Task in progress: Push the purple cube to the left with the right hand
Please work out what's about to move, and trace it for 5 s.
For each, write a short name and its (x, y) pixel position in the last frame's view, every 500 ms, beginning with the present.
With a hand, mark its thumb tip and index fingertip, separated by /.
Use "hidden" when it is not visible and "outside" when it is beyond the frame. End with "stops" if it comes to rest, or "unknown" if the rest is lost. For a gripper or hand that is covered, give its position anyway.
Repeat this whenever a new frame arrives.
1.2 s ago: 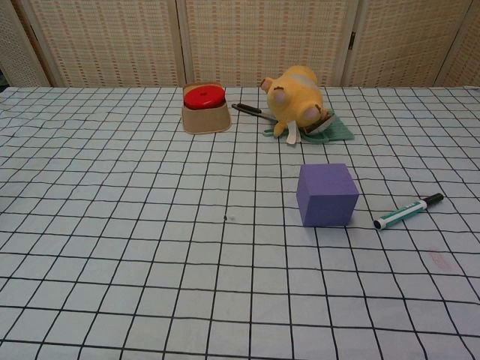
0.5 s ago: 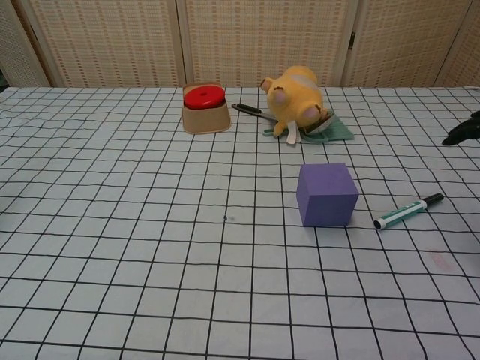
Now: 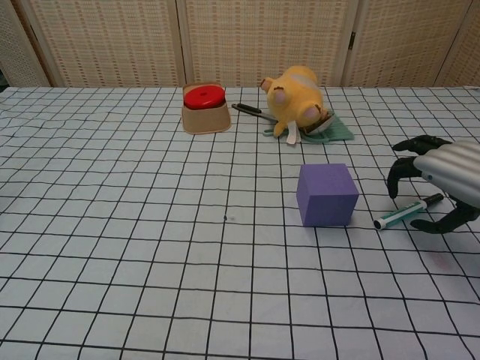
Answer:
purple cube: (327, 195) (327, 195) (327, 195) (327, 195) (327, 195) (327, 195) (316, 193) (303, 191) (257, 188) (213, 191) (167, 195)
green and white marker: (409, 211) (409, 211) (414, 214) (422, 217) (435, 204) (440, 181) (402, 178) (355, 182) (313, 177) (268, 179) (221, 184)
five-fingered robot hand: (411, 223)/(393, 198) (400, 225)/(390, 208) (401, 226)/(398, 213) (408, 226)/(408, 217) (420, 215)/(419, 203) (425, 191)/(424, 178) (392, 188)/(391, 175) (350, 191)/(349, 178) (303, 186)/(304, 173) (259, 188)/(259, 175) (213, 193)/(214, 181)

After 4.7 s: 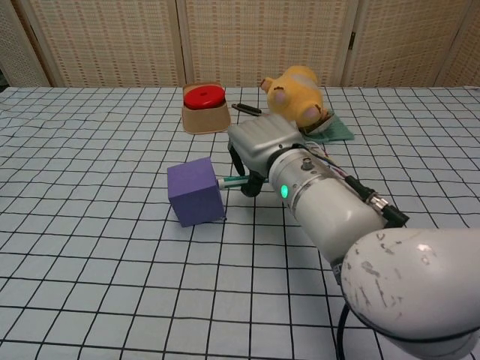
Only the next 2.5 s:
purple cube: (196, 192) (147, 197) (135, 199) (131, 200) stops
green and white marker: (251, 180) (202, 187) (212, 182) (320, 172) (403, 190) (397, 196)
five-fingered robot hand: (241, 189)/(242, 176) (193, 196)/(195, 184) (203, 191)/(205, 178) (309, 181)/(309, 168) (390, 199)/(390, 185) (408, 213)/(385, 171)

